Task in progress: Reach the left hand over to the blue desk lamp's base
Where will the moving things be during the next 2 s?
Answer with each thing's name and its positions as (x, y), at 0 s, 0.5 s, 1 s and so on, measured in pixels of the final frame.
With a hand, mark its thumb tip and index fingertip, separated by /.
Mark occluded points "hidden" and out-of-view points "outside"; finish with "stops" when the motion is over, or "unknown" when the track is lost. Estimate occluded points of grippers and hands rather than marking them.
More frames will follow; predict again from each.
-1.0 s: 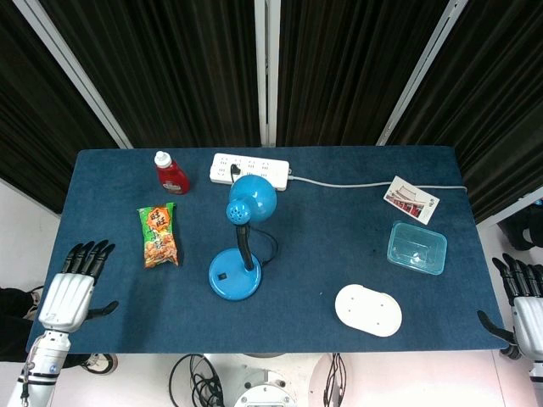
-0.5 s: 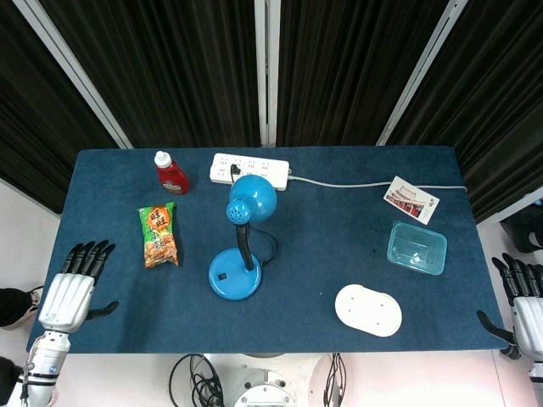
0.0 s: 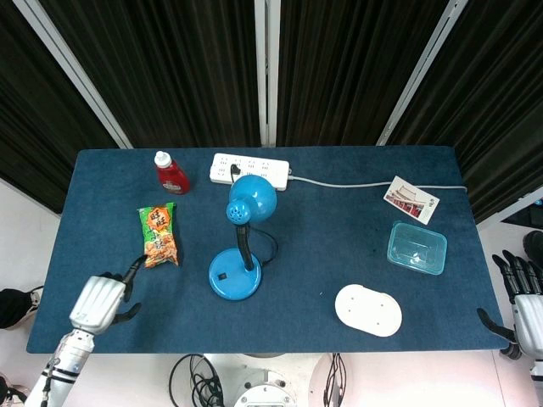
left robot hand: (140, 304)/(147, 255) (193, 312)/(213, 276) (202, 312)/(225, 276) (199, 311)/(224, 276) (196, 306)/(217, 275)
right robot hand: (478, 309)/(493, 255) (484, 311)/(501, 258) stops

